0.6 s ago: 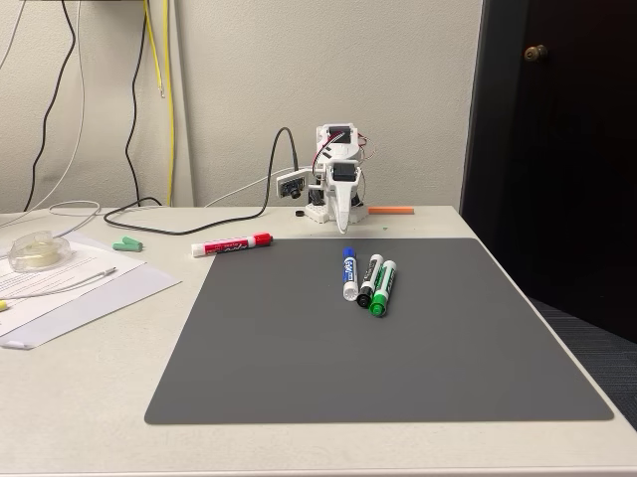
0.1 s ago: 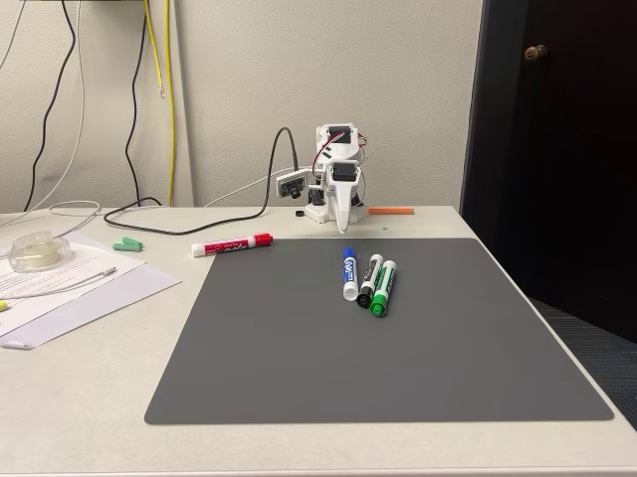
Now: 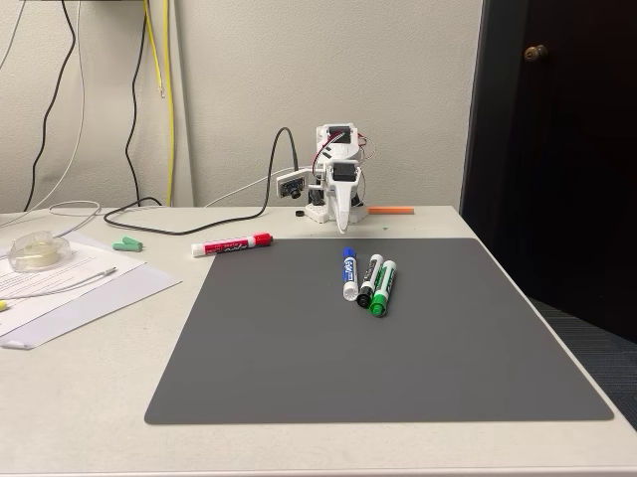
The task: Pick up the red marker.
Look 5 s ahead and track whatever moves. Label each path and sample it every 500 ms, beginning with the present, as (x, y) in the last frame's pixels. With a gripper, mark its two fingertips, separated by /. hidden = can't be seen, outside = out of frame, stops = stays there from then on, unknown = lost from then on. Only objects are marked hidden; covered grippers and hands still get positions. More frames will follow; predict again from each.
white robot gripper: (342, 233)/(342, 228) (342, 233)/(342, 228) (342, 233)/(342, 228) (336, 223)/(336, 219) (322, 205)/(322, 202) (292, 177)/(291, 175) (263, 154)/(262, 152) (238, 165)/(237, 163) (221, 180)/(219, 177) (234, 205)/(231, 202) (251, 219)/(244, 214)

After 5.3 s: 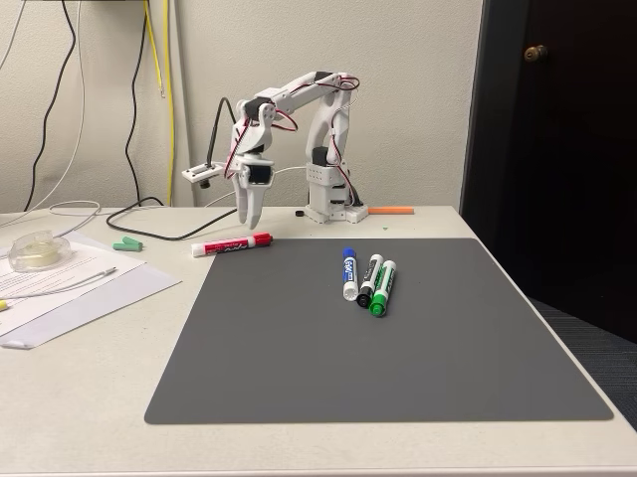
red marker: (232, 244) (232, 244) (232, 245) (231, 244) (237, 231) (252, 201) (267, 171) (321, 126) (329, 86) (325, 77) (336, 80)
white robot gripper: (252, 230)/(242, 223) (246, 246)/(237, 236) (240, 251)/(232, 242) (239, 250)/(233, 242) (245, 237)/(239, 230) (259, 204)/(254, 198) (273, 172)/(270, 167) (328, 120)/(325, 124) (336, 77)/(335, 87) (332, 68)/(332, 80) (343, 72)/(342, 83)

